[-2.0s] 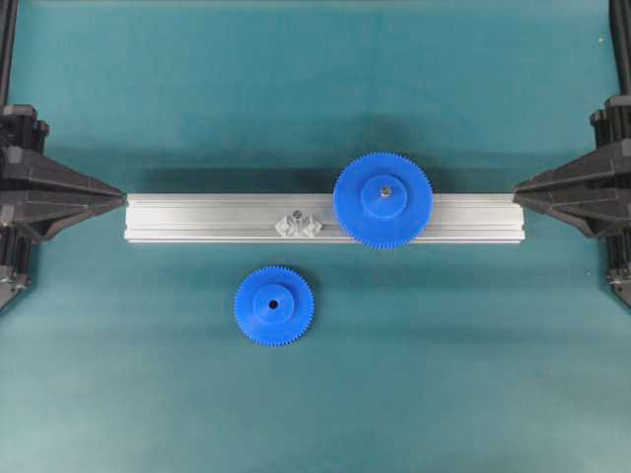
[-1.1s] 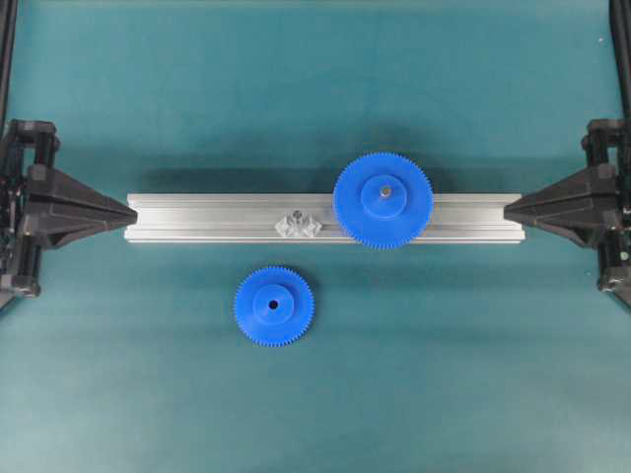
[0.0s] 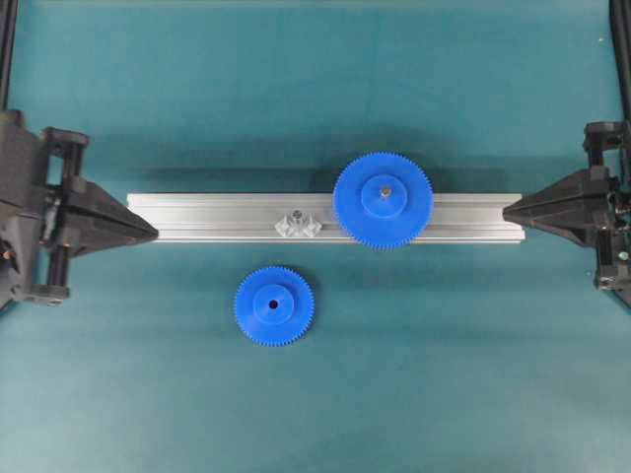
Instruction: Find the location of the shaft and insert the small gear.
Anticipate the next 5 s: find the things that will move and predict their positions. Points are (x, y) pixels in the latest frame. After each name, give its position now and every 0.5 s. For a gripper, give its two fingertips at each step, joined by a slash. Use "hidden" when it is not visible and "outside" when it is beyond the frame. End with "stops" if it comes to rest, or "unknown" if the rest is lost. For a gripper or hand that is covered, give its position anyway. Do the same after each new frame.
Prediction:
left gripper: (158, 232)/(158, 236) (186, 243)/(186, 247) (215, 258)/(215, 262) (234, 264)/(234, 268) (251, 275)/(251, 280) (263, 279)/(261, 297) (271, 279)/(267, 316) (273, 277)/(269, 323) (274, 277)/(269, 324) (275, 281)/(270, 325) (275, 286)/(271, 324)

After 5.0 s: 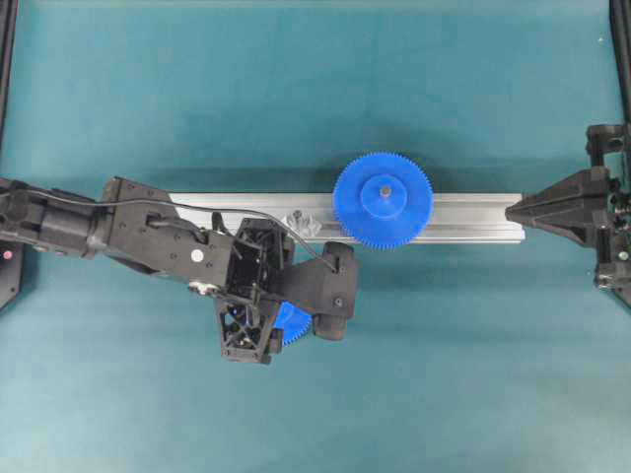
small blue gear: (274, 305) (274, 305) (274, 305) (274, 305) (275, 305) (276, 304) (279, 302) (281, 299) (286, 294) (292, 273) (299, 243)
left gripper: (275, 286)/(271, 324) (275, 286)/(271, 323) (276, 284)/(272, 321) (276, 286)/(272, 323) (277, 287)/(273, 324) (278, 285)/(275, 323) (281, 283)/(277, 320) (283, 281)/(279, 318) (289, 274)/(284, 313) (294, 254)/(289, 293) (301, 223)/(297, 262)

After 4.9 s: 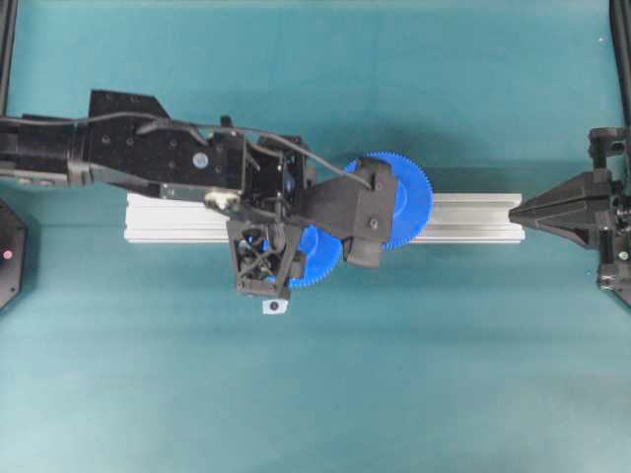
small blue gear: (299, 244) (299, 237) (300, 231) (304, 224) (300, 222) stops
left gripper: (301, 225)/(297, 264) (301, 217)/(297, 257) (302, 211)/(298, 250) (306, 204)/(302, 244) (302, 202)/(298, 241) (305, 199)/(302, 239) (303, 197)/(301, 236) stops

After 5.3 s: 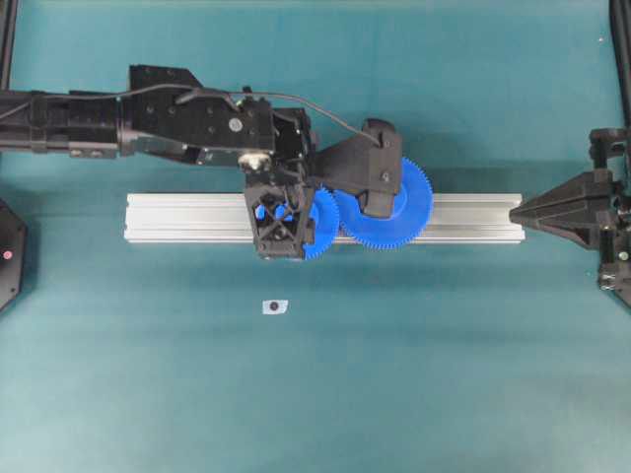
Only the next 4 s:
left gripper: (300, 194)/(298, 238) (299, 194)/(297, 244) (297, 191)/(295, 242) (294, 190)/(292, 242) (290, 187)/(288, 240) (288, 185)/(286, 238) stops

